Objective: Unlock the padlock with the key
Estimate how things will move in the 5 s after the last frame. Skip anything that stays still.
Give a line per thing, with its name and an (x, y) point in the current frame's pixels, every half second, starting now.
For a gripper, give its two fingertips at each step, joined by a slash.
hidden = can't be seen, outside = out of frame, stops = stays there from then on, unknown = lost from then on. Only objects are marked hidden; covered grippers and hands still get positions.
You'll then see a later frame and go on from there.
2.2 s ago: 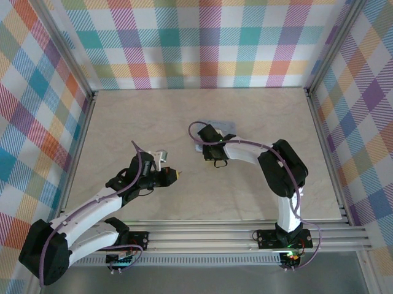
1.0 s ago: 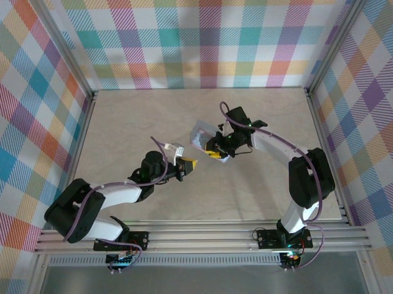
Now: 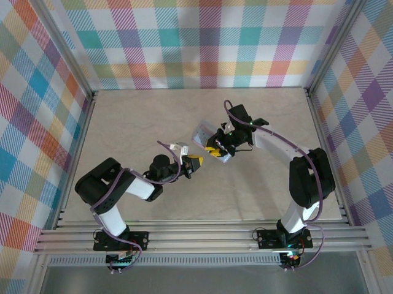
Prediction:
small teal padlock: (209, 151) (209, 150) (209, 150) (210, 149) (210, 149) (210, 148) (213, 146) stops
small silver keys: (203, 157) (204, 154) (205, 154) (205, 153) (205, 153) (206, 152) (207, 150) (208, 148) stops
robot's left gripper: (202, 158)/(202, 158) (202, 155)/(202, 155) (204, 156)/(204, 156) (203, 155)/(203, 155) (203, 155)/(203, 155) (204, 153)/(204, 153) (204, 152)/(204, 152) (204, 150)/(204, 150) stops

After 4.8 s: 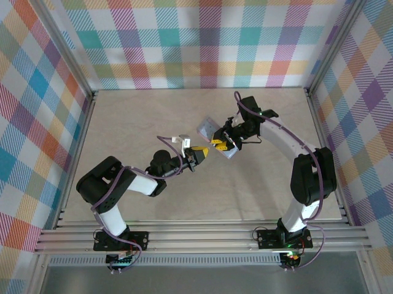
small teal padlock: (216, 145) (216, 145) (216, 144) (216, 144) (215, 144) (214, 145) (214, 151) hidden (213, 160) stops
small silver keys: (209, 148) (210, 147) (210, 147) (209, 147) (210, 146) (209, 146) (201, 156) (187, 162) (185, 160) (185, 155) (185, 154)
robot's left gripper: (207, 149)/(207, 149) (208, 149)/(208, 149) (207, 149)/(207, 149) (207, 148)/(207, 148) (206, 147)/(206, 147) (206, 146)/(206, 146) (197, 159)/(197, 159) (184, 164)/(184, 164) (179, 158)/(179, 158) (181, 152)/(181, 152) (181, 151)/(181, 151)
robot's right gripper: (212, 143)/(215, 146) (212, 143)/(215, 146) (212, 143)/(215, 146) (212, 143)/(214, 146) (211, 142)/(214, 146) (211, 144)/(213, 147) (212, 154)/(215, 156) (208, 164)/(217, 167) (201, 150)/(207, 153) (188, 152)/(191, 154) (185, 151)/(185, 151)

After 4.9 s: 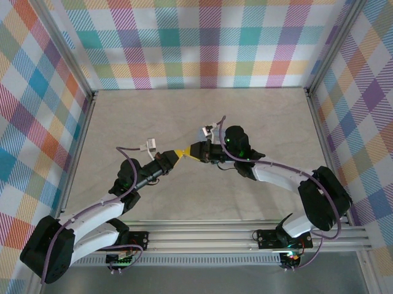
small silver keys: (185, 154) (185, 154) (191, 156) (193, 156) (194, 156) (195, 156) (195, 156) (195, 157) (193, 161) (190, 167) (189, 170)
robot's left gripper: (181, 152)/(181, 152) (183, 153)/(183, 153) (184, 153)/(185, 153) (189, 154)/(190, 154) (193, 153)/(194, 153) (194, 153)/(194, 153) (195, 153)/(195, 153) (195, 154)/(195, 154) (191, 158)/(191, 158) (188, 167)/(188, 167) (188, 169)/(188, 169)
robot's right gripper: (185, 152)/(185, 152) (186, 152)/(186, 152) (194, 151)/(194, 151) (194, 154)/(194, 154) (194, 154)/(194, 154) (195, 154)/(195, 154) (196, 154)/(196, 154) (199, 150)/(203, 151) (205, 151)/(213, 153) (209, 162)/(220, 163) (212, 158)/(220, 159)

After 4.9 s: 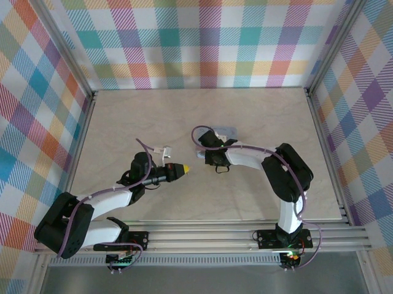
translucent plastic box: (217, 143) (216, 139) (219, 136) (222, 134) stops
small silver keys: (189, 170) (189, 173) (192, 166) (196, 159) (201, 154) (207, 150) (211, 146) (212, 145) (212, 145) (213, 144) (215, 143)
robot's left gripper: (188, 168)/(188, 168) (187, 171)/(187, 171) (187, 171)/(187, 171) (196, 157)/(196, 157) (206, 146)/(206, 146) (208, 145)/(208, 145) (210, 147)/(210, 147) (211, 147)/(211, 147) (210, 146)/(210, 146) (210, 144)/(210, 144) (212, 143)/(212, 143)
robot's right gripper: (211, 158)/(220, 159) (211, 156)/(216, 156) (212, 153)/(215, 153) (215, 147)/(217, 149) (214, 141)/(216, 143) stops

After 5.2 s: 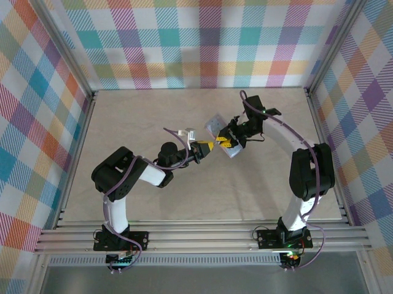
small teal padlock: (220, 142) (223, 144) (225, 145) (226, 144) (227, 145) (227, 147) (227, 146) (227, 147) (225, 148) stops
small silver keys: (216, 143) (218, 145) (220, 146) (222, 145) (223, 147) (223, 148) (222, 148) (222, 149) (220, 150) stops
robot's left gripper: (213, 143)/(213, 143) (214, 145)/(215, 145) (218, 146)/(218, 146) (219, 146)/(219, 146) (221, 147)/(221, 147) (220, 149)/(220, 149) (220, 149)/(220, 149) (220, 150)/(220, 150) (219, 151)/(219, 151) stops
robot's right gripper: (217, 141)/(219, 143) (219, 143)/(221, 146) (222, 144)/(224, 147) (222, 143)/(225, 146) (223, 143)/(225, 146) (223, 146)/(226, 149) (223, 146)/(225, 148) (223, 147)/(226, 149) (222, 148)/(225, 150) stops

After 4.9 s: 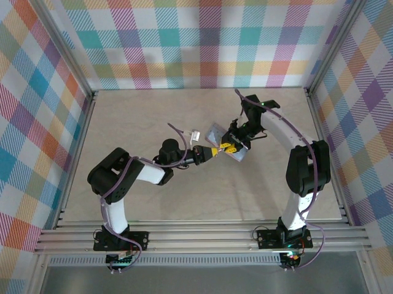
translucent plastic box: (227, 142) (224, 144) (223, 144) (220, 146) (217, 149) (212, 144) stops
small teal padlock: (225, 149) (222, 150) (220, 150) hidden hidden hidden (212, 159) stops
small silver keys: (219, 151) (217, 151) (215, 154) (205, 156) (194, 158) (187, 160) (193, 158) (204, 156) (201, 154) (198, 151) (193, 143)
robot's left gripper: (217, 150)/(217, 150) (214, 151)/(214, 151) (212, 153)/(212, 153) (211, 152)/(211, 152) (193, 158)/(193, 158) (184, 159)/(184, 159) (190, 157)/(190, 157) (204, 156)/(204, 156) (207, 155)/(207, 155) (199, 155)/(206, 163) (190, 140)/(193, 142)
robot's right gripper: (221, 148)/(224, 150) (219, 150)/(221, 152) (218, 149)/(221, 152) (218, 148)/(220, 151) (215, 160)/(218, 160) (207, 161)/(213, 161) (205, 153)/(215, 157) (203, 150)/(210, 157) (204, 152)/(206, 153) (204, 146)/(204, 146) (196, 135)/(196, 135)

